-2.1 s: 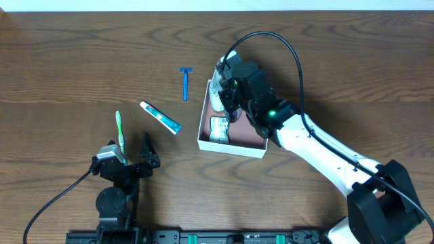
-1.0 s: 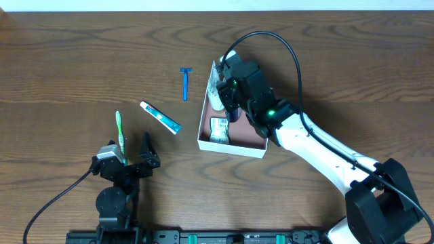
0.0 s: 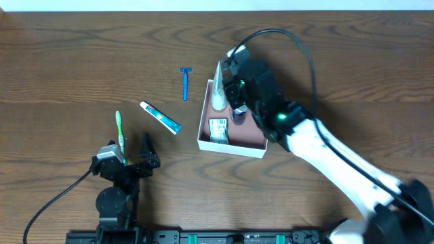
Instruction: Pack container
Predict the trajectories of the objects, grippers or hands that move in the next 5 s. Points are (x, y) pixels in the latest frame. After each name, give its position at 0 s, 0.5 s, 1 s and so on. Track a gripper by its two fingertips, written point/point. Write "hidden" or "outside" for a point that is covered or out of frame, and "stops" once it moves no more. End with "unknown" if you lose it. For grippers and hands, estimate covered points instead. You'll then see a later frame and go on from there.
right gripper: (229, 98)/(251, 95) (251, 109)/(260, 102) (260, 121)/(262, 111) (254, 123)/(255, 114) (246, 119)/(247, 110) (242, 117)/(243, 108) (240, 116)/(241, 108) (239, 116)/(240, 108) (240, 119)/(241, 112) (250, 129)/(250, 121) (256, 132)/(256, 125)

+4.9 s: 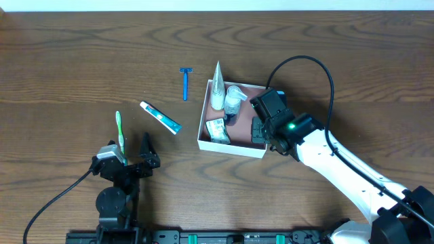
white box with pink interior: (235, 119) (239, 118) (242, 118) (245, 117) (245, 117) (245, 117) (245, 117) (245, 117) (243, 118) (240, 120) (239, 120)
small white and green packet: (218, 131) (222, 133) (227, 134) (230, 135) (230, 135) (230, 135) (230, 135) (230, 135) (227, 134) (223, 134) (222, 134)
right gripper: (253, 134)/(254, 126) (266, 128)/(267, 121) (280, 123)/(280, 115) (287, 123)/(288, 115) (285, 131)/(286, 124) (285, 131)/(286, 124) (285, 129)/(286, 122) (283, 134)/(284, 127) (281, 136)/(281, 129) (276, 137)/(276, 130) (280, 126)/(282, 119)

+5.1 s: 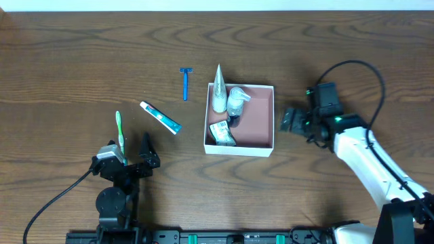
teal toothpaste tube: (161, 118) (161, 118) (161, 118) (161, 118) (161, 118) (161, 118) (161, 118) (161, 119) (157, 116) (184, 106) hidden
left gripper: (111, 141)/(146, 133) (105, 141)/(144, 135) (115, 110)/(152, 104) (125, 106)/(158, 93) (137, 118)/(162, 95) (143, 124)/(165, 102) (148, 119)/(161, 106) (151, 116)/(158, 109) (148, 109)/(153, 105) (175, 97)/(182, 93) (225, 101)/(232, 101)
right gripper: (281, 123)/(283, 116) (314, 111)/(317, 106) stops

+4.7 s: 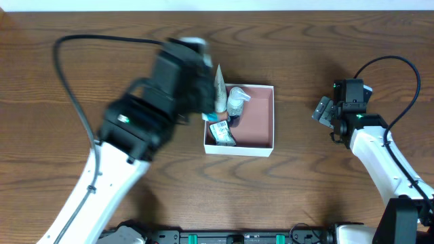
teal toothpaste tube: (204, 100) hidden hidden (248, 115) hidden hidden (245, 120) stops
left gripper: (195, 91)/(202, 87) (246, 108)/(252, 110) (253, 112)/(259, 115) (247, 108)/(253, 110) (244, 108)/(256, 111) (209, 108)/(225, 113) (137, 115)/(156, 116) (108, 127)/(128, 122) (110, 134)/(131, 127) (112, 140)/(134, 132) (114, 140)/(135, 133)

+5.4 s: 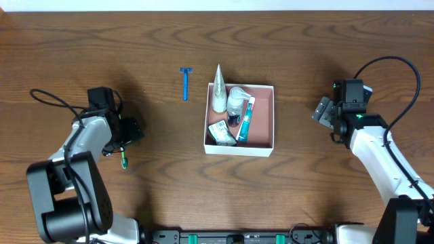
green toothbrush: (121, 140) (125, 139) (141, 136) hidden hidden hidden (242, 123) hidden (242, 123) stops
left gripper: (115, 140)/(135, 134) (120, 137)/(131, 134) (136, 130)/(142, 129) (165, 126)/(171, 125) (198, 125)/(204, 126) (232, 125)/(238, 126) (244, 123)/(255, 127) (234, 119)/(255, 123) (141, 73)/(166, 77) (153, 72)/(176, 75) (162, 77)/(180, 79)

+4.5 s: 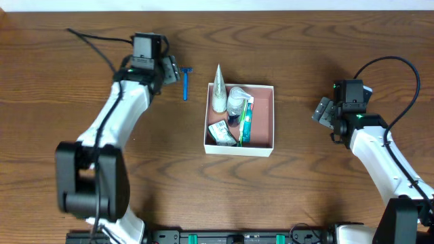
blue razor: (185, 83) (184, 84) (183, 84) (182, 85) (185, 49) (256, 77) hidden hidden hidden (262, 123) (262, 123)
left gripper: (153, 72)/(176, 75) (162, 77)/(180, 79) (170, 81)/(184, 83) (179, 86)/(188, 87) (182, 59)/(190, 61) (251, 95)/(259, 97) (259, 119)/(265, 121) (258, 122)/(266, 123) (246, 120)/(262, 124) (216, 127)/(242, 134) (180, 150)/(216, 156)

